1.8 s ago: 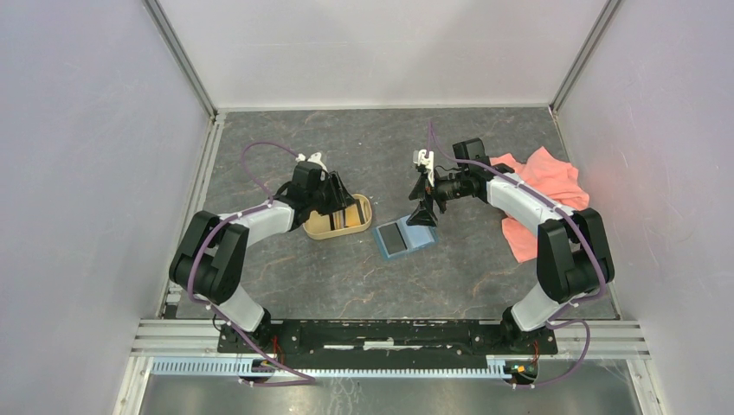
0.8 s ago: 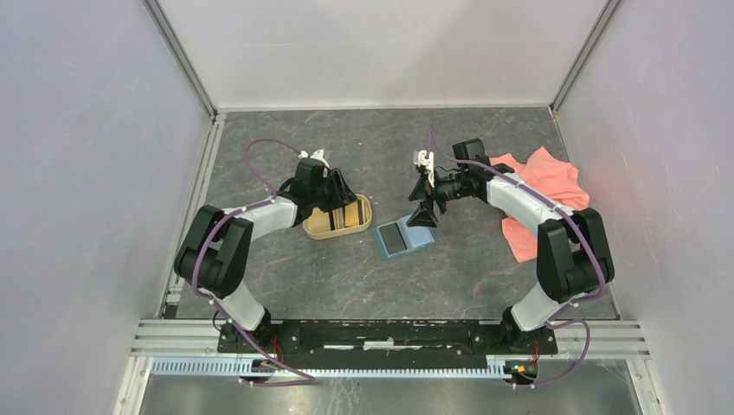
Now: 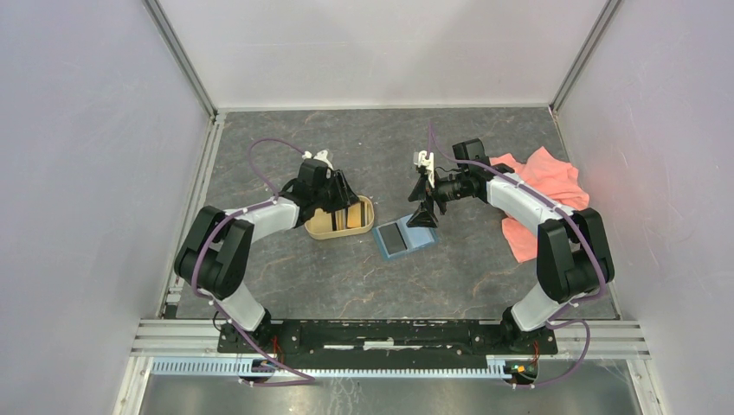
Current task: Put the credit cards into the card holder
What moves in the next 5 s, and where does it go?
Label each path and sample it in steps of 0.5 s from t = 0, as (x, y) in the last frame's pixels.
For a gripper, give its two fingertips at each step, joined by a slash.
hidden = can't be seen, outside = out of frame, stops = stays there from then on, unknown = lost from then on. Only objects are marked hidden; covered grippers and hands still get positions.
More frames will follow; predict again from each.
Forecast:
robot's right gripper: (407, 223)/(409, 200) (408, 224)/(409, 200) (408, 225)/(409, 202) (408, 226)/(409, 202) (408, 226)/(409, 203) (408, 226)/(409, 203) (408, 227)/(409, 204) (408, 226)/(409, 203) (371, 215)/(378, 201) (365, 207)/(375, 197) (365, 207)/(374, 200)

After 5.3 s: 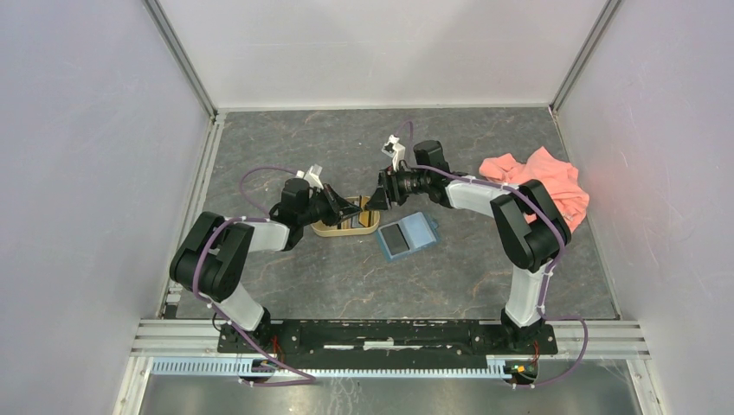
black credit card: (352, 216) (353, 213) (351, 210) (349, 206) (368, 206) (382, 206) (386, 205) (390, 203) (393, 210) (393, 221) (393, 225)
robot's left gripper: (361, 210)/(361, 210) (355, 210)/(355, 210) (349, 212)/(349, 212) (339, 203)/(339, 203) (355, 205)/(355, 205) (381, 205)/(381, 205) (384, 203)/(384, 203) (382, 203)/(384, 203) (365, 200)/(379, 209) (371, 219)/(382, 235) (387, 230)/(392, 237)
robot's right gripper: (365, 207)/(375, 200) (367, 208)/(376, 201) (367, 209)/(376, 201) (373, 211)/(379, 196) (392, 217)/(395, 195) (395, 207)/(399, 192) (397, 200)/(399, 195) (398, 198)/(398, 198) (399, 204)/(399, 204) (399, 216)/(399, 216) (399, 219)/(399, 219)

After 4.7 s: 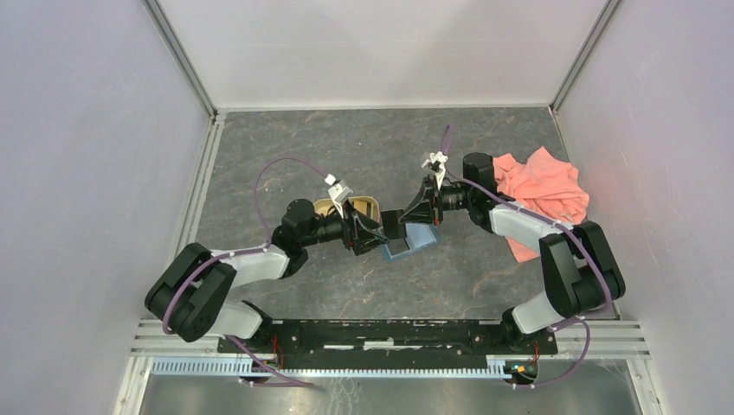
black credit card: (393, 224) (393, 225) (394, 228) (395, 233) (396, 238) (398, 239) (402, 236) (400, 235) (387, 249) (369, 270) (362, 245)
robot's left gripper: (380, 225)/(388, 239) (391, 228)/(394, 232) (394, 228)/(394, 228) (392, 235)/(392, 235) (400, 241)/(400, 241) (399, 238)/(399, 238) (403, 237)/(403, 237) (403, 236)/(403, 236) (382, 247)/(382, 247) (369, 273)/(369, 273) (362, 246)/(362, 246)
robot's right gripper: (399, 219)/(399, 219) (399, 220)/(399, 220) (399, 220)/(399, 220) (422, 199)/(428, 189) (427, 210)/(428, 209) (420, 219)/(421, 219) stops

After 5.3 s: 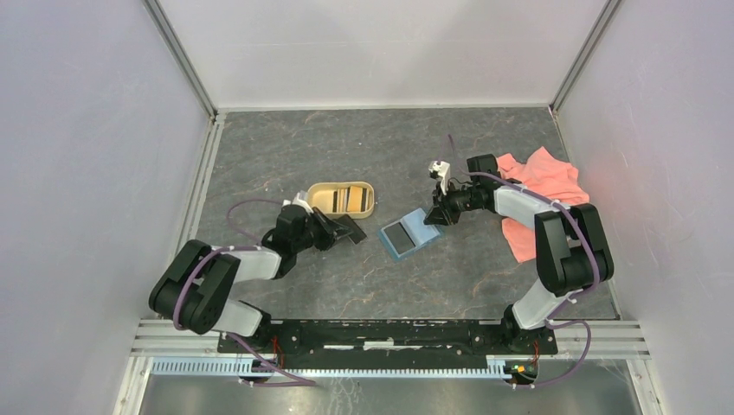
black credit card: (351, 229) (370, 229) (388, 230) (398, 230) (399, 234) (403, 235) (405, 236) (409, 235) (415, 234) stops
robot's left gripper: (351, 229)/(351, 229) (359, 220)/(359, 220) (390, 232)/(390, 232) (400, 230)/(400, 230) (401, 234)/(401, 234) (404, 236)/(404, 236) (406, 236)/(406, 236) (411, 235)/(411, 235) (415, 236)/(415, 236) (417, 235)/(417, 234) (422, 236)/(423, 233)
robot's right gripper: (425, 221)/(425, 219) (430, 212)/(431, 209) (433, 211)/(436, 207) (432, 216)/(436, 212) (432, 218)/(436, 214) (432, 219)/(436, 215) (432, 219)/(435, 216) (432, 219)/(435, 216) (432, 219)/(435, 216) (432, 219)/(436, 216) (435, 211)/(444, 195)

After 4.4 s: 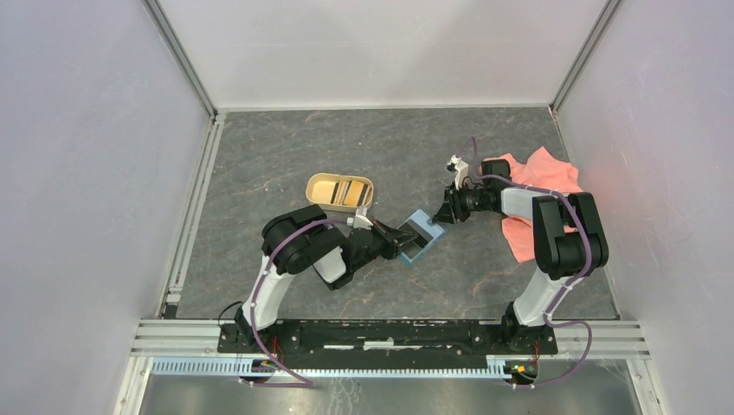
black credit card: (416, 234) (418, 233) (419, 233) (419, 233) (420, 233) (419, 232) (419, 231) (418, 228) (420, 223) stops
robot's left gripper: (417, 234)/(417, 234) (422, 236)/(423, 233) (421, 236)/(423, 233) (421, 236)/(422, 232) (421, 236)/(422, 232) (418, 235)/(421, 230) (411, 237)/(413, 232) (409, 231)/(410, 229) (410, 222)/(411, 221) (411, 221)/(413, 219) (410, 227)/(411, 225)
robot's right gripper: (432, 219)/(435, 216) (435, 211)/(445, 196) (426, 247)/(428, 217) (416, 244)/(421, 214) (418, 242)/(424, 214) (419, 239)/(429, 212) (419, 237)/(429, 211) (419, 236)/(429, 210) (428, 223)/(441, 200) (432, 217)/(443, 202) (432, 216)/(435, 211)

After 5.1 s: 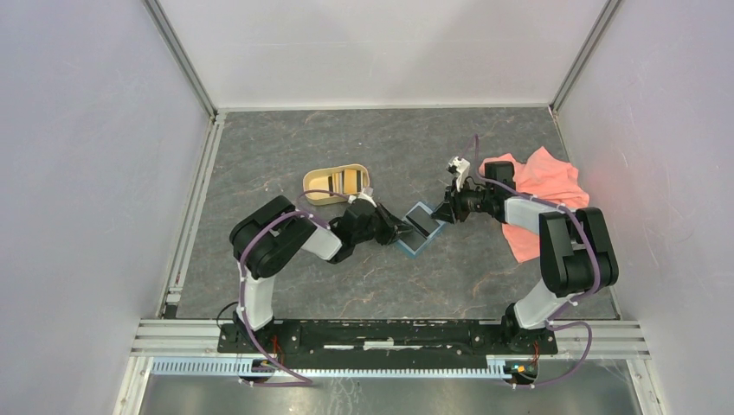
robot's left gripper: (413, 228)/(413, 228) (418, 227)/(418, 227) (420, 227)/(420, 227) (410, 225)/(412, 224) (350, 205)/(373, 205) (362, 228)/(379, 226) (376, 231)/(392, 229) (385, 229)/(401, 227) (368, 212)/(388, 216) (363, 227)/(381, 229) (392, 227)/(411, 221)

